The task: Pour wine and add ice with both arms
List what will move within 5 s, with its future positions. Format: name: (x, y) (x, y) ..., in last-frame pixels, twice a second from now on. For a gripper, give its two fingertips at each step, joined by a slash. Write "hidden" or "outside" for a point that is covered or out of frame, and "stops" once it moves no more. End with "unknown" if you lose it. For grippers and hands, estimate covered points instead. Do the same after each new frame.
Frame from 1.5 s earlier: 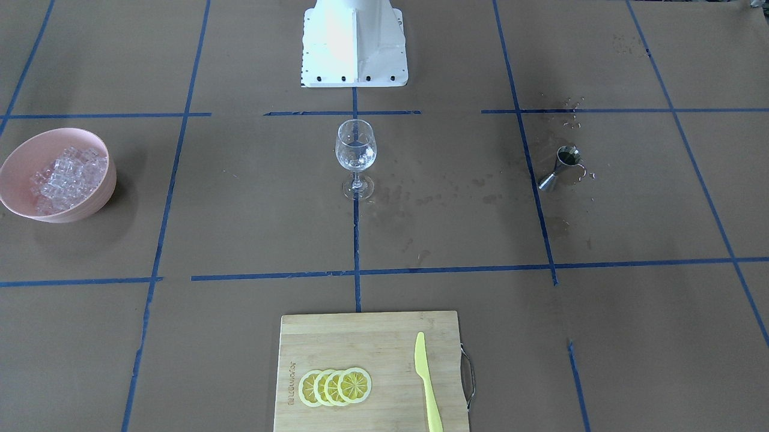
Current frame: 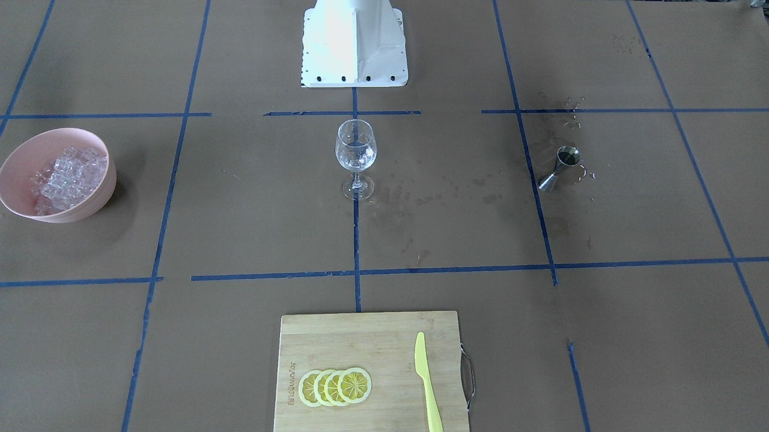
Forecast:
robot's left gripper: outside outside outside/(720, 158) (716, 168)/(663, 148) (663, 165)/(614, 153) (629, 163)/(584, 156) (597, 160)/(554, 154) (590, 169)/(549, 164) (583, 177)/(544, 174) (573, 181)/(547, 179) (570, 180)/(547, 178)

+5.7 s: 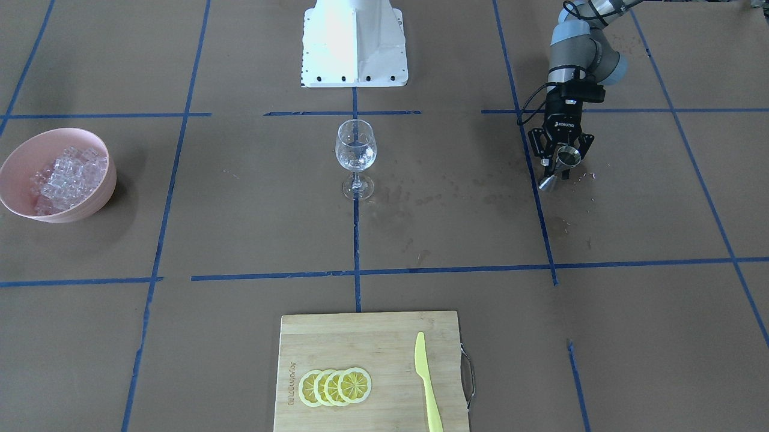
steel jigger: (559, 168) (559, 168) (559, 168) (559, 168) (562, 167) (558, 159) (544, 137) (529, 116) (504, 109) (473, 110) (443, 112)
robot's left gripper: (566, 179)/(549, 177) (564, 178)/(550, 177) (563, 178)/(550, 177) (563, 177)/(549, 176) (563, 177)/(553, 176) (565, 175)/(556, 174) (568, 165)/(559, 163) (541, 132)/(531, 128) (497, 117)/(490, 110) (472, 125)/(467, 117) (432, 130)/(427, 121)

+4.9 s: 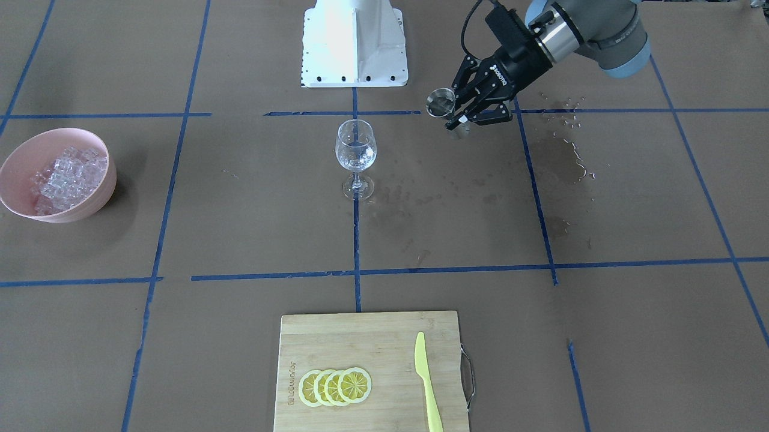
steel jigger: (448, 112) (422, 112) (396, 112) (384, 113) (383, 115) (382, 116) (382, 116) (382, 115) (383, 112) (384, 107) (386, 102)
robot's left gripper: (438, 130)/(433, 121) (411, 128)/(406, 119) (395, 128)/(390, 120) (392, 128)/(386, 120) (390, 129)/(385, 121) (389, 129)/(384, 122) (389, 129)/(383, 122) (390, 125)/(384, 119) (394, 123)/(387, 116) (395, 112)/(389, 106) (397, 108)/(390, 102)

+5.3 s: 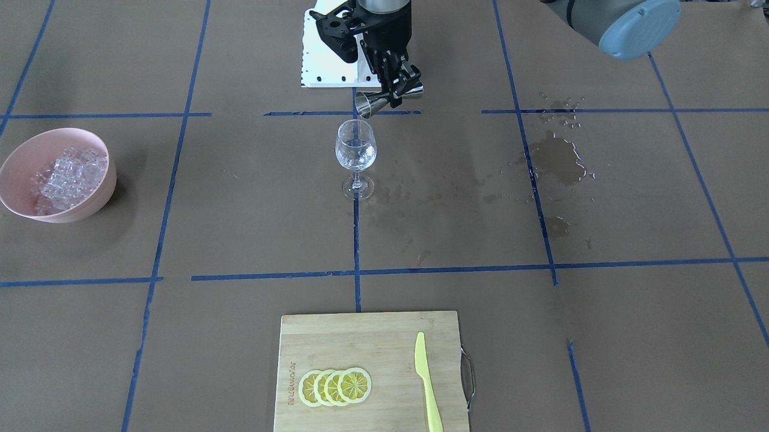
steel jigger: (387, 98) (387, 98) (387, 99) (388, 100) (388, 101) (388, 100) (388, 100) (389, 98) (396, 102) (412, 114) (433, 124)
robot's left gripper: (397, 108)/(390, 102) (397, 108)/(391, 102) (397, 109)/(391, 103) (398, 109)/(392, 103) (400, 111)/(394, 105) (397, 108)/(391, 102) (398, 109)/(392, 103) (402, 107)/(396, 102) (414, 117)/(407, 111) (423, 122)/(416, 116) (440, 141)/(433, 135)

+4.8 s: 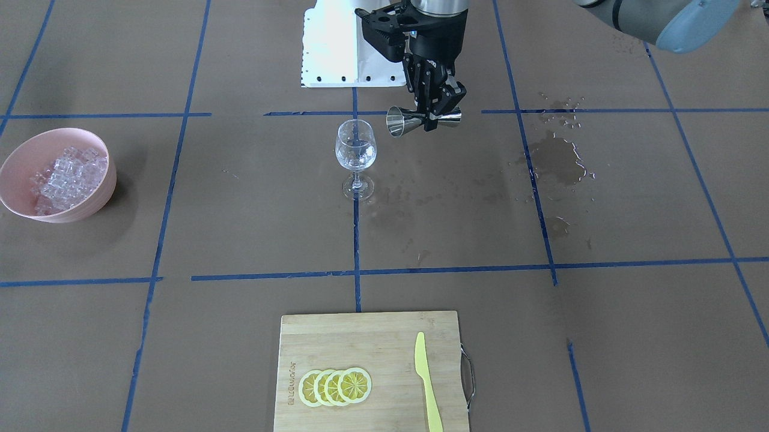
steel jigger: (421, 120) (448, 129) (475, 137) (510, 135) (544, 134) (578, 137) (629, 140) (722, 134) (732, 133) (733, 133) (693, 138)
robot's left gripper: (430, 131)/(424, 125) (456, 150)/(448, 144) (483, 152)/(474, 145) (502, 145)/(493, 139) (544, 147)/(535, 142) (591, 159)/(579, 154) (669, 159)/(653, 157) (741, 149)/(722, 153) (760, 146)/(743, 152) (758, 146)/(741, 152) (701, 160)/(684, 162)

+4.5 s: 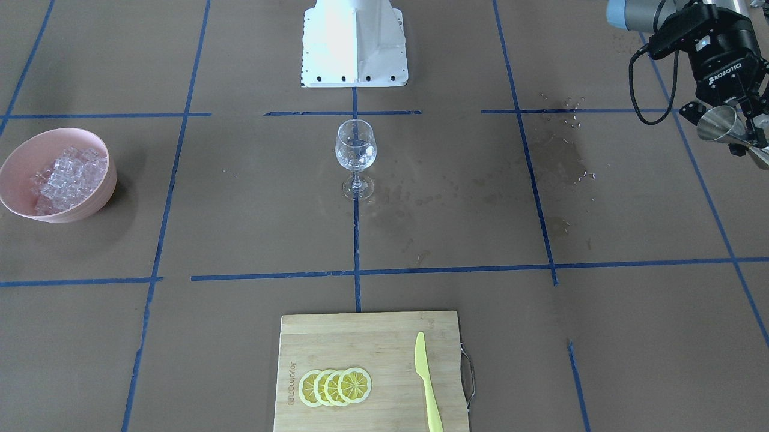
steel jigger: (733, 133) (693, 138) (655, 143) (625, 148) (596, 152) (583, 155) (572, 158) (566, 158) (559, 157) stops
robot's left gripper: (758, 146)/(741, 152) (701, 160)/(684, 162) (656, 159)/(642, 156) (626, 163)/(613, 160) (597, 164)/(586, 162) (578, 169)/(568, 167) (572, 171)/(563, 169) (566, 169)/(557, 167) (556, 168)/(547, 166) stops

